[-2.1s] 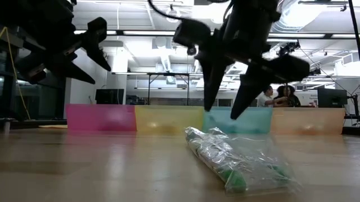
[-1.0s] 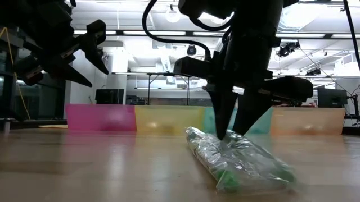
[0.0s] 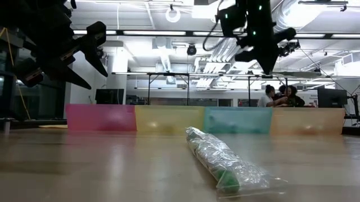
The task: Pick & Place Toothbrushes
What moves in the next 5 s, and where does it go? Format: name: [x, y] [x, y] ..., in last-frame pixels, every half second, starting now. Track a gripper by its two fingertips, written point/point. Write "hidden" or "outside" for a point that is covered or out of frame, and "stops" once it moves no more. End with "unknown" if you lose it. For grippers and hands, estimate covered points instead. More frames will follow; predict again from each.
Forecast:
green toothbrush in clear wrapper: [295, 75] [293, 86] hidden hidden hidden hidden hidden hidden hidden hidden hidden
green toothbrush in crinkled wrapper: [224, 162] [224, 162] [224, 162] [224, 162] [224, 162] [224, 162] [224, 162] [225, 157] [243, 135] [266, 109] [289, 83]
robot's left gripper: [107, 74]/[92, 85] [107, 74]/[92, 85] [105, 81]/[91, 93] [104, 83]/[89, 94] [94, 89]/[75, 100] [85, 100]/[66, 110] [87, 100]/[68, 111] [87, 100]/[67, 111] [86, 101]/[67, 111] [87, 99]/[68, 110] [94, 79]/[77, 90]
robot's right gripper: [271, 71]/[272, 71] [274, 81]/[275, 80] [271, 90]/[281, 86] [229, 78]/[243, 81] [203, 94]/[222, 103] [185, 112]/[203, 122] [194, 126]/[210, 134] [188, 137]/[204, 143] [208, 107]/[209, 107] [274, 61]/[274, 61] [274, 75]/[274, 75]

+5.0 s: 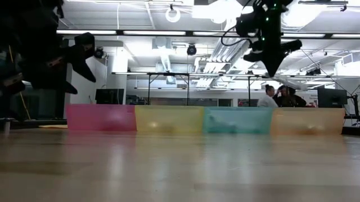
green toothbrush in crinkled wrapper: [289, 83] [297, 102] [301, 110] [305, 109] [306, 110] [306, 114] hidden hidden hidden hidden hidden
robot's left gripper: [94, 79]/[77, 90] [91, 57]/[79, 67] [89, 71]/[75, 79] [90, 70]/[78, 79] [90, 71]/[78, 79] [90, 71]/[78, 79] [90, 72]/[78, 80] [90, 71]/[77, 80] [96, 73]/[88, 80] [105, 65]/[103, 72] [117, 87]/[117, 92]
robot's right gripper: [274, 75]/[274, 75] [284, 99]/[286, 98] [276, 91]/[286, 90] [284, 89]/[296, 95] [297, 94]/[311, 100] [295, 98]/[309, 100] [295, 102]/[311, 106] [299, 111]/[315, 112] [288, 101]/[303, 103] [255, 69]/[263, 75] [247, 56]/[253, 63]

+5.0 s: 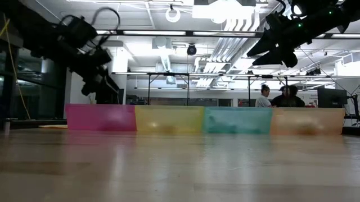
robot's left gripper: [117, 87]/[117, 92] [127, 107]/[126, 111] [121, 110]/[121, 114] [124, 108]/[124, 111] [122, 73]/[120, 76] [105, 69]/[103, 73] [99, 69]/[95, 75] [99, 61]/[95, 66] [98, 61]/[94, 66] [94, 60]/[85, 65] [93, 55]/[83, 61]
robot's right gripper: [247, 56]/[253, 63] [248, 58]/[254, 65] [250, 61]/[256, 68] [250, 61]/[256, 69] [245, 49]/[247, 59] [259, 46]/[258, 59] [267, 45]/[261, 58] [273, 57]/[269, 68] [289, 48]/[280, 61] stops

